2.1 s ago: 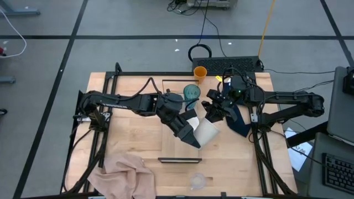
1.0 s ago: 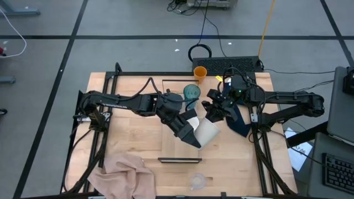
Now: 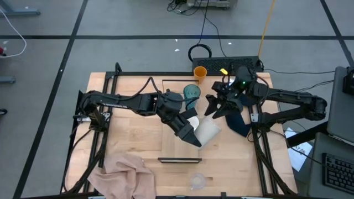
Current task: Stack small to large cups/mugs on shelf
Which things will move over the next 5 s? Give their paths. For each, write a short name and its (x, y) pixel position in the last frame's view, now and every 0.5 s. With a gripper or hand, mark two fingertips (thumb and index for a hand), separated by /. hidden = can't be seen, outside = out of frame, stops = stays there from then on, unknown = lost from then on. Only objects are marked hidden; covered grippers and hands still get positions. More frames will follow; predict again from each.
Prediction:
white ribbed cup: (206, 132) (199, 109) (183, 88) (171, 82) (164, 85) (167, 83) (180, 94) (185, 104) (190, 113) (195, 123) (209, 137)
robot's left gripper: (197, 143)/(201, 146) (197, 125)/(199, 129) (177, 98)/(179, 103) (161, 87)/(166, 94) (157, 91)/(162, 99) (160, 87)/(166, 97) (174, 98)/(177, 109) (186, 120)/(189, 130) (187, 125)/(191, 135) (188, 126)/(192, 135) (190, 130)/(193, 140)
robot's right gripper: (213, 117)/(206, 115) (225, 103)/(218, 101) (230, 97)/(224, 94) (228, 92)/(222, 89) (226, 89)/(221, 87) (223, 86)/(219, 84) (237, 79)/(228, 75) (215, 113)/(208, 106) (215, 130)/(207, 125) (208, 130)/(207, 129) (213, 132)/(213, 132)

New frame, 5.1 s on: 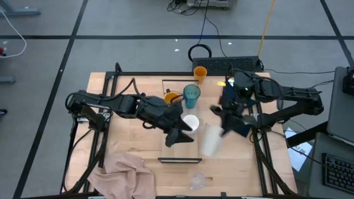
white ribbed cup: (211, 140) (225, 152) (246, 166) (231, 174) (214, 172) (215, 171) (214, 170) (210, 167) (206, 164) (204, 161) (203, 159)
robot's left gripper: (192, 130)/(194, 141) (200, 127)/(200, 135) (208, 127)/(205, 134) (209, 138)/(204, 144) (204, 147)/(196, 153) (203, 146)/(197, 150) (204, 145)/(198, 149) (200, 140)/(197, 143) (196, 144)/(192, 146) (195, 139)/(191, 141) (195, 136)/(193, 138)
robot's right gripper: (220, 135)/(220, 135) (237, 147)/(237, 147) (259, 155)/(259, 155) (241, 164)/(241, 164) (230, 160)/(230, 160) (230, 160)/(230, 160) (228, 160)/(228, 160) (221, 155)/(221, 155) (220, 156)/(220, 156) (215, 152)/(215, 152) (216, 149)/(216, 149)

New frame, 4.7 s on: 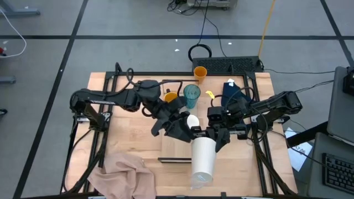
white ribbed cup: (204, 160) (203, 158) (197, 155) (192, 152) (186, 141) (178, 135) (174, 133) (176, 137) (181, 144) (181, 145) (176, 153)
robot's left gripper: (194, 139)/(191, 142) (195, 135)/(194, 135) (192, 137)/(192, 137) (174, 128)/(174, 128) (165, 120)/(165, 121) (166, 115)/(165, 124) (165, 114)/(163, 124) (165, 115)/(164, 123) (168, 124)/(162, 128) (171, 123)/(169, 123) (173, 130)/(173, 130)
robot's right gripper: (216, 151)/(216, 151) (216, 149)/(216, 149) (209, 148)/(209, 148) (198, 144)/(198, 144) (193, 136)/(193, 136) (182, 132)/(182, 132) (181, 134)/(181, 134) (186, 140)/(186, 140) (192, 141)/(192, 141) (190, 143)/(190, 143) (185, 150)/(185, 150)

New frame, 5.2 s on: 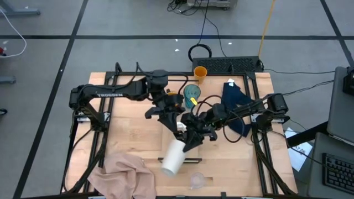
white ribbed cup: (174, 158) (178, 162) (177, 162) (175, 161) (175, 162) (175, 163) (173, 161) (173, 158) (171, 150) (170, 145) (164, 148)
robot's left gripper: (176, 133)/(175, 133) (174, 140)/(172, 141) (176, 147)/(168, 149) (176, 146)/(172, 147) (172, 151)/(169, 151) (169, 151)/(169, 151) (166, 151)/(166, 151) (165, 148)/(165, 148) (165, 139)/(165, 139) (164, 134)/(164, 134) (160, 134)/(160, 134)
robot's right gripper: (184, 152)/(184, 152) (186, 155)/(186, 155) (185, 155)/(185, 155) (183, 153)/(183, 153) (181, 153)/(181, 153) (182, 153)/(182, 153) (185, 150)/(180, 151) (189, 147)/(181, 148) (187, 136)/(179, 136) (185, 133)/(176, 132) (186, 135)/(177, 133)

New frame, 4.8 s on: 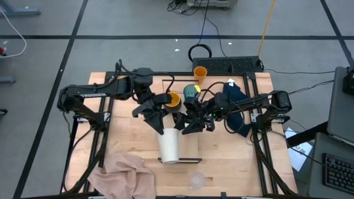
white ribbed cup: (169, 146) (158, 151) (160, 125) (166, 114) (166, 118) (168, 120) stops
robot's left gripper: (162, 134)/(162, 134) (153, 140)/(153, 140) (158, 122)/(158, 122) (163, 115)/(163, 115) (164, 121)/(164, 121) (167, 125)/(167, 125) (168, 124)/(168, 124) (168, 125)/(168, 125) (168, 128)/(168, 128) (168, 127)/(168, 130) (167, 124)/(168, 132)
robot's right gripper: (185, 135)/(176, 134) (193, 131)/(184, 129) (199, 119)/(191, 116) (214, 105)/(207, 103) stops

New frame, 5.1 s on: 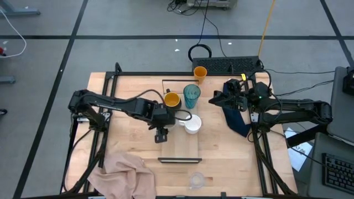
human hand: outside outside outside outside outside outside (233, 194)/(234, 188) (227, 192)/(228, 186) (222, 189)/(222, 184) (221, 186)/(221, 181) (220, 184)/(220, 178)
robot's left gripper: (167, 122)/(168, 131) (170, 122)/(171, 129) (174, 112)/(174, 119) (174, 109)/(175, 115) (174, 110)/(174, 117) stops
robot's right gripper: (215, 103)/(209, 101) (215, 105)/(209, 104) (209, 92)/(206, 88) (200, 80)/(199, 73) (202, 78)/(204, 71) (208, 80)/(209, 74) (209, 79)/(209, 73) (204, 77)/(204, 72) (201, 81)/(200, 76) stops

